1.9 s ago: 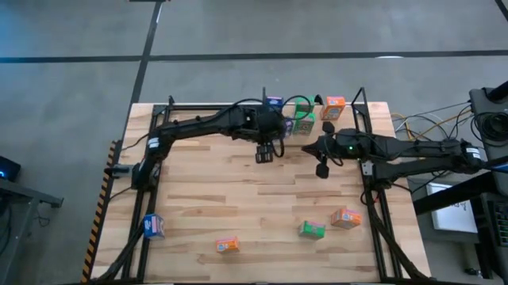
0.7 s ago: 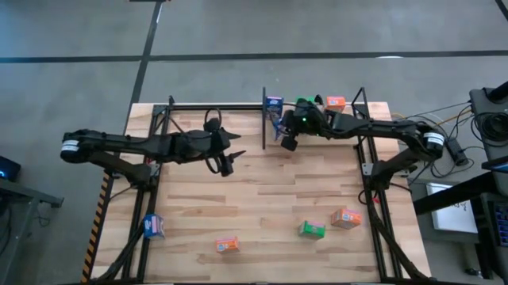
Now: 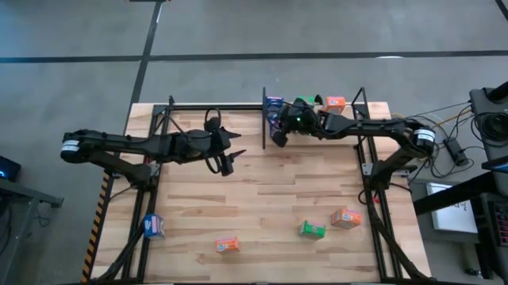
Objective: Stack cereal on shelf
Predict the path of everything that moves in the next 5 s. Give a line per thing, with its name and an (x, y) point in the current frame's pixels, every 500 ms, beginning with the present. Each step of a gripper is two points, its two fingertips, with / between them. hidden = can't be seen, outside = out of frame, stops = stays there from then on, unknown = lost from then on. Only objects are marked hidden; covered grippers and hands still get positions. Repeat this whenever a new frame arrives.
robot's right gripper: (274, 119)/(274, 119) (272, 116)/(272, 116) (272, 114)/(272, 114) (278, 120)/(278, 120) (277, 137)/(277, 137) (281, 141)/(281, 141) (275, 138)/(275, 138) (272, 134)/(272, 134) (273, 131)/(273, 131) (272, 141)/(272, 141) (284, 115)/(285, 113)

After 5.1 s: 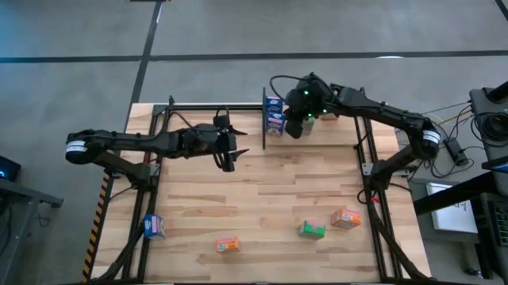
robot's right gripper: (282, 117)/(283, 113) (278, 128)/(280, 117) (277, 123)/(280, 111) (276, 124)/(278, 116) (276, 122)/(276, 115) (275, 122)/(275, 113) (276, 120)/(276, 112) (275, 122)/(276, 114) (275, 122)/(276, 112) (277, 120)/(278, 110) (277, 130)/(278, 121)

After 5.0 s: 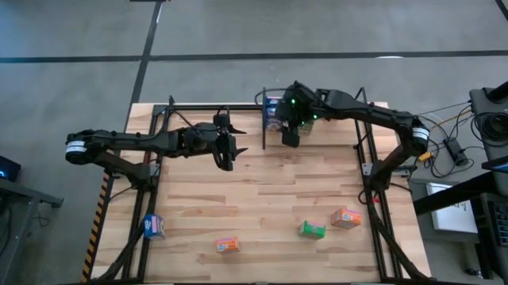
green cereal box: (312, 230) (312, 230) (312, 230) (312, 230) (312, 230) (312, 230) (312, 230) (311, 230) (307, 227) (299, 198) (301, 150)
robot's left gripper: (247, 133)/(248, 147) (247, 133)/(248, 146) (250, 144)/(251, 158) (252, 156)/(253, 170) (254, 170)/(254, 185) (254, 172)/(253, 187) (254, 172)/(253, 187) (254, 172)/(253, 187) (254, 172)/(253, 187) (254, 172)/(253, 187) (251, 165)/(251, 180)
robot's right gripper: (277, 130)/(278, 121) (288, 171)/(289, 162) (305, 205)/(306, 195) (315, 226)/(317, 213) (318, 239)/(320, 224) (315, 239)/(318, 223) (315, 235)/(317, 222) (313, 236)/(314, 226) (312, 234)/(313, 225) (299, 207)/(299, 198) (302, 151)/(302, 143)

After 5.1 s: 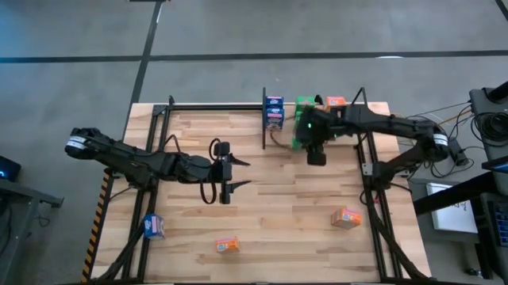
green cereal box: (303, 140) (305, 135) (304, 132) stops
robot's right gripper: (303, 147)/(303, 140) (307, 136)/(306, 129) (304, 134)/(304, 127) (304, 131)/(305, 124) (304, 133)/(304, 126) (304, 132)/(305, 125) (305, 132)/(305, 125) (305, 133)/(306, 125) (306, 133)/(307, 123) (307, 128)/(308, 117) (299, 122)/(300, 117)

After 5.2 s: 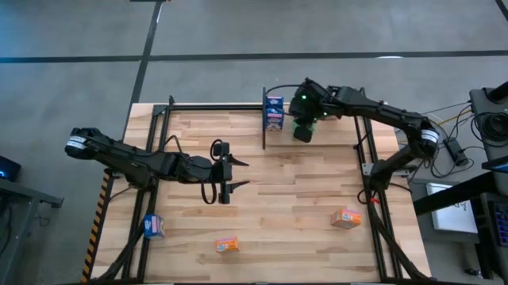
robot's right gripper: (294, 120)/(295, 119) (294, 123)/(294, 123) (296, 122)/(296, 122) (321, 121)/(321, 121) (320, 124)/(320, 124) (317, 122)/(317, 122) (316, 122)/(316, 122) (317, 126)/(317, 126) (312, 170)/(312, 170) (336, 218)/(336, 218) (352, 220)/(353, 218)

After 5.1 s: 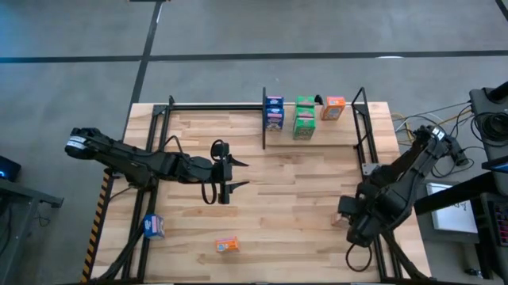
orange cereal box: (346, 219) (346, 219) (346, 219) (345, 219) (332, 219) (309, 191) (313, 164) (324, 139) (330, 125) stops
robot's right gripper: (352, 220)/(353, 216) (349, 224)/(352, 209) (347, 226)/(349, 212) (348, 225)/(349, 216) (338, 223)/(339, 215) (312, 194)/(313, 187) (328, 147)/(331, 141) (332, 133)/(332, 127) (333, 127)/(334, 121) stops

